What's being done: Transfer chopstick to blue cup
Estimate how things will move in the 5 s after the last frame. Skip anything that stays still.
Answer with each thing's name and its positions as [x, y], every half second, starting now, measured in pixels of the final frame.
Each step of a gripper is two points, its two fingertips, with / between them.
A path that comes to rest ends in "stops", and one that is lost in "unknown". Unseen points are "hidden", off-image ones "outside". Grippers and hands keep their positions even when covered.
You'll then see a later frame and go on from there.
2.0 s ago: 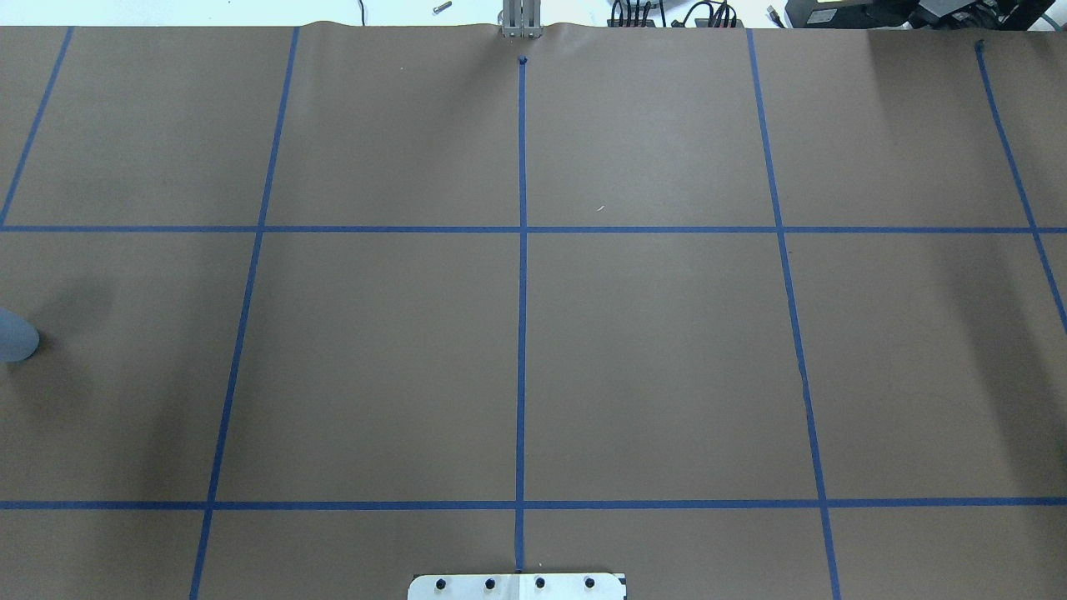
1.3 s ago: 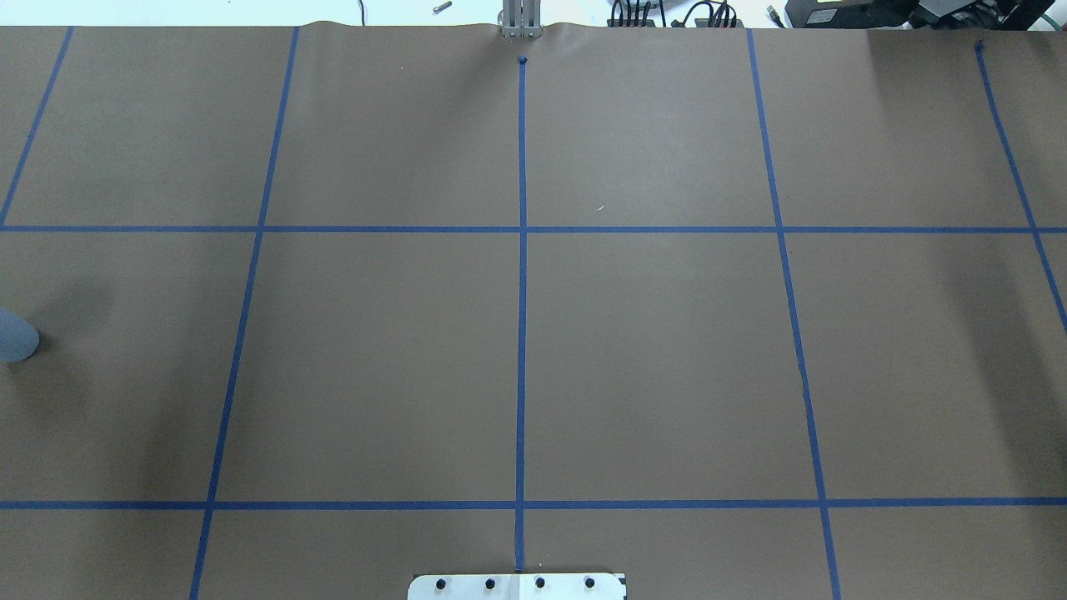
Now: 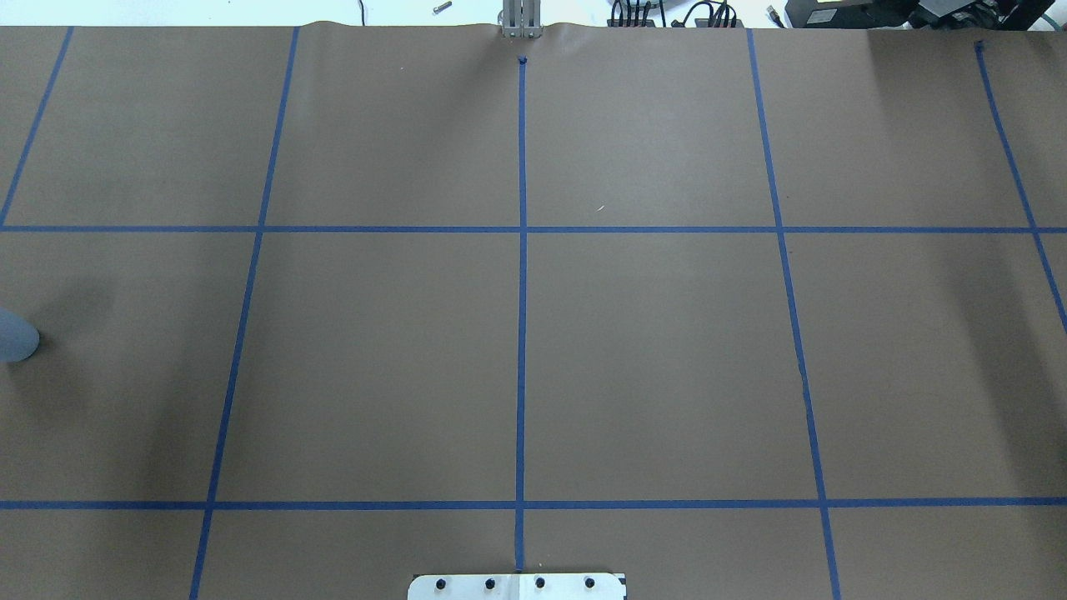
blue cup: [5, 333] [5, 333] [5, 333] [5, 333] [5, 333] [5, 333] [6, 332] [18, 319] [136, 266] [256, 213] [353, 194]
robot's left gripper: outside outside outside outside outside outside outside outside outside [147, 173]/[150, 172] [369, 188]/[373, 187]

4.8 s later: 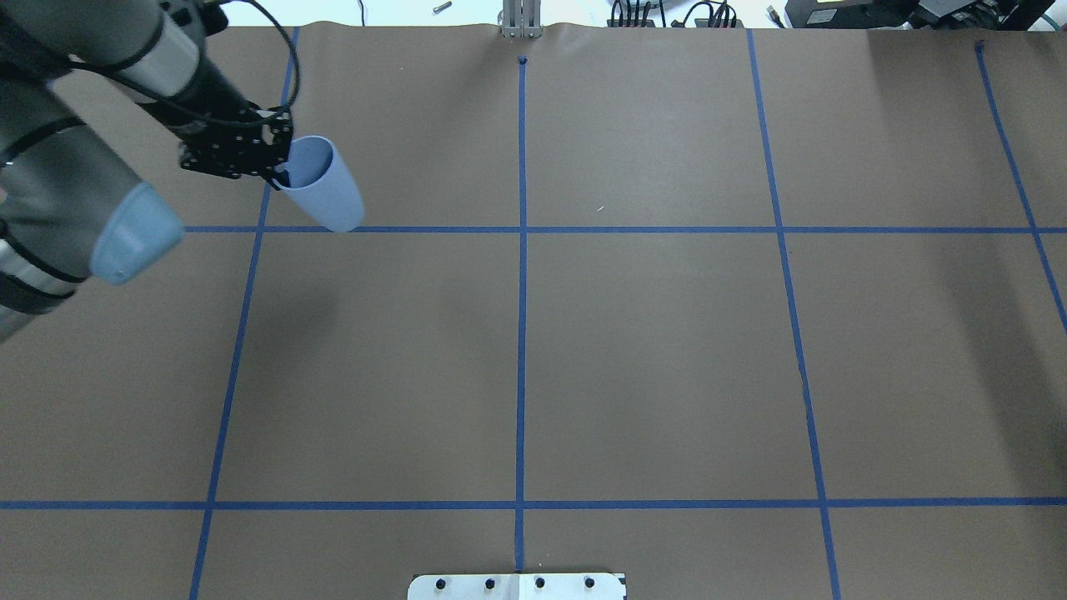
blue cup: [322, 183] [392, 207] [463, 230] [519, 250] [515, 261] stops
robot's left gripper: [280, 183]/[283, 182] [443, 190]/[446, 189] [476, 216]/[478, 214] [489, 252]/[492, 251] [484, 261]/[488, 259] [477, 266]/[508, 254] [424, 244]/[489, 218] [404, 233]/[470, 208] [398, 235]/[464, 209] stops

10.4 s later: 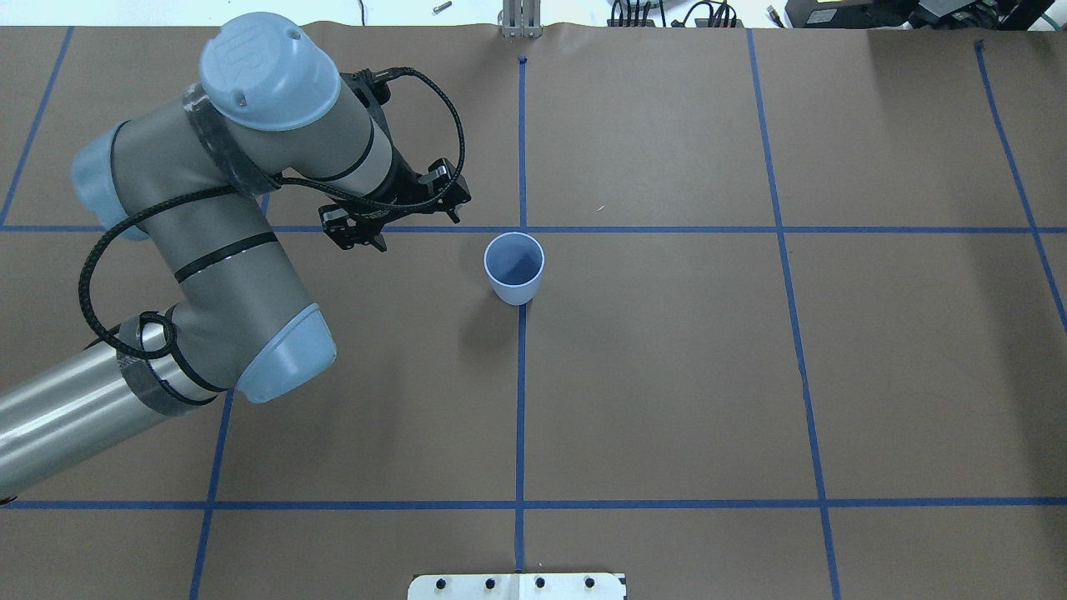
pink chopstick: hidden hidden hidden [953, 65] [755, 88] [603, 175] [527, 237] [517, 259] [514, 273] [510, 280] [507, 283]
robot's left gripper: [386, 242]/[452, 217] [368, 250]/[434, 225] [307, 215]/[376, 193] [185, 161]/[257, 147] [133, 146]/[206, 135] [101, 151]/[175, 142] [90, 153]/[164, 145] [89, 153]/[162, 145] [89, 154]/[162, 146] [89, 154]/[162, 146] [79, 145]/[152, 135]
robot's right gripper: outside outside outside [993, 47]/[1001, 54] [777, 64]/[785, 71] [587, 183]/[596, 188] [511, 227]/[520, 231] [506, 257]/[514, 261] [503, 274]/[511, 278] [495, 256]/[539, 277] [590, 154]/[661, 196]

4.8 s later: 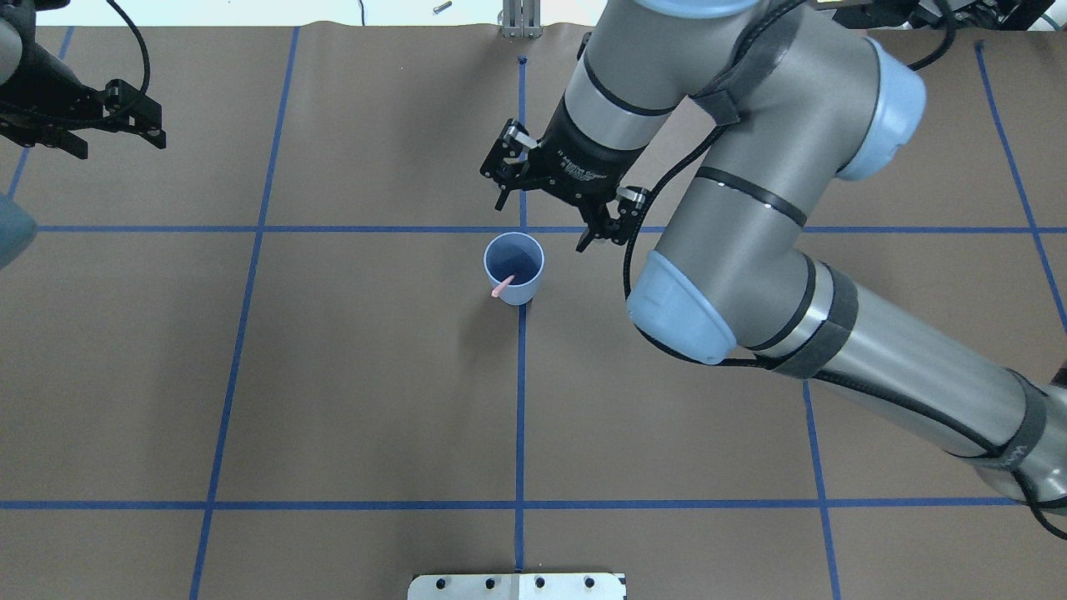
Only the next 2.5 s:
robot's left gripper: [86, 151]/[159, 142] [64, 145]/[137, 135] outside/[1, 160] outside outside outside
robot's right gripper: [512, 206]/[581, 242] [734, 118]/[806, 150] [989, 151]/[1064, 149] outside outside outside

